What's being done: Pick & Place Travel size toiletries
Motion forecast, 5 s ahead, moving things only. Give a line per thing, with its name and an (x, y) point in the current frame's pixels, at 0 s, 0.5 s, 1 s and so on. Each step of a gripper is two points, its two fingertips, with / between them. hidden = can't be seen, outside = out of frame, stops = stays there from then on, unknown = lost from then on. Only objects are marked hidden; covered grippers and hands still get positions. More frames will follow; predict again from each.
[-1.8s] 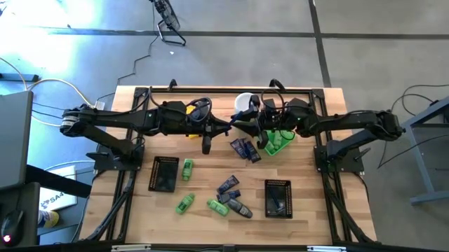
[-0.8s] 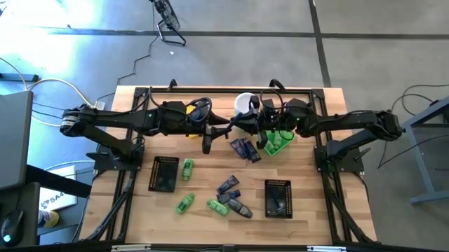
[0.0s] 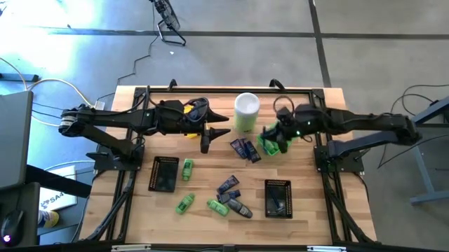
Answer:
blue razor: (263, 137) (275, 168) (280, 192) (276, 198) stops
robot's left gripper: (229, 119)/(231, 129) (228, 120)/(230, 130) (227, 121)/(229, 131) (226, 122)/(228, 132) (226, 123)/(227, 133) (226, 123)/(228, 133) (224, 118)/(227, 128) (224, 118)/(227, 128) (221, 122)/(225, 130) (220, 130)/(224, 138) (207, 143)/(211, 151)
robot's right gripper: (261, 138)/(261, 137) (280, 172)/(280, 172) (279, 190)/(280, 189) (275, 200)/(277, 198) (280, 193)/(282, 188) (272, 168)/(273, 166) (260, 147)/(261, 144) (248, 130)/(249, 127) (245, 123)/(245, 120) (244, 118)/(244, 114) (246, 112)/(247, 109)

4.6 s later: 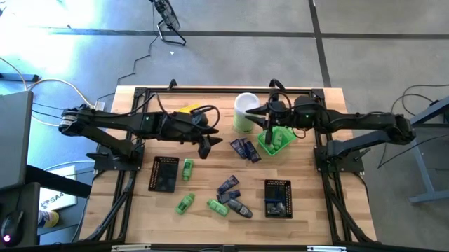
robot's left gripper: (219, 132)/(222, 140) (203, 146)/(207, 153) (201, 164)/(206, 170) (202, 191)/(205, 194) (203, 197)/(203, 197) (196, 205)/(196, 205) (188, 204)/(193, 208) (182, 201)/(195, 210) (182, 202)/(194, 211) (179, 202)/(190, 210) (182, 206)/(193, 214)

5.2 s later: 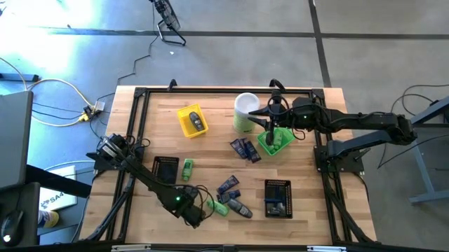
small green bottle: hidden hidden hidden hidden hidden (201, 185) (211, 168) (226, 150) (238, 131) (244, 123) (248, 121)
robot's left gripper: (182, 207)/(194, 214) (182, 207)/(192, 212) (184, 208)/(192, 212) (184, 208)/(192, 212) (191, 199)/(198, 203) (198, 190)/(205, 195) (210, 169)/(216, 175) (223, 150)/(227, 157) (236, 131)/(239, 138) (248, 110)/(250, 120) (250, 110)/(251, 120)
robot's right gripper: (247, 118)/(248, 114) (247, 117)/(248, 114) (247, 117)/(248, 114) (247, 117)/(248, 114) (247, 117)/(248, 114) (247, 118)/(248, 114) (247, 120)/(248, 116) (251, 129)/(251, 125) (258, 125)/(259, 122) stops

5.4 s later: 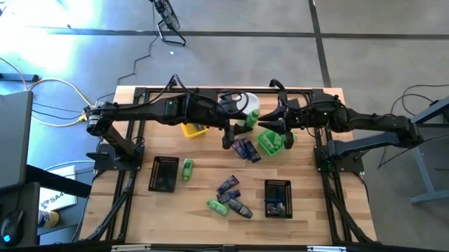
small green bottle: (250, 120) (250, 120) (250, 119) (250, 119) (250, 120) (250, 120) (250, 120) (256, 119) (268, 127) hidden hidden
robot's right gripper: (257, 123)/(257, 119) (257, 124)/(256, 114) (247, 132)/(245, 116) (246, 129)/(244, 114) (246, 125)/(244, 116) (246, 125)/(244, 117) (246, 126)/(244, 118) (250, 123)/(251, 115) (265, 130)/(268, 123) (267, 134)/(269, 128) (269, 139)/(271, 133)

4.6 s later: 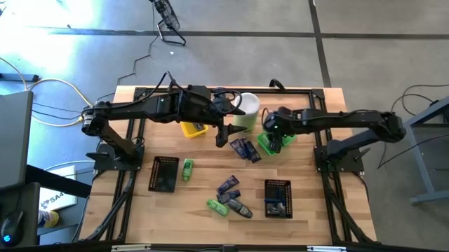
robot's left gripper: (245, 113)/(247, 128) (245, 114)/(247, 128) (245, 114)/(247, 128) (245, 113)/(247, 127) (239, 120)/(242, 133) (218, 139)/(226, 149) (221, 159)/(229, 168) (221, 172)/(229, 180) (223, 181)/(231, 189) stops
robot's right gripper: (267, 136)/(269, 129) (269, 139)/(271, 132) (269, 140)/(272, 130) (264, 134)/(265, 130) (261, 133)/(261, 130) (262, 133)/(262, 130) (263, 136)/(262, 133) (265, 140)/(264, 137) stops

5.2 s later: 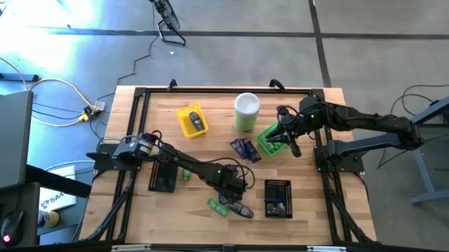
robot's left gripper: (221, 183)/(228, 190) (221, 184)/(225, 188) (214, 181)/(218, 185) (198, 172)/(202, 176) (177, 166)/(181, 170) (163, 176)/(168, 178) (160, 179)/(165, 181) (161, 178)/(166, 180) (161, 177)/(166, 179) (159, 177)/(167, 180) (165, 178)/(170, 180)
robot's right gripper: (266, 141)/(265, 138) (266, 141)/(265, 138) (266, 140)/(265, 138) (264, 136)/(263, 134) (263, 134)/(263, 132) (262, 127)/(262, 125) stops

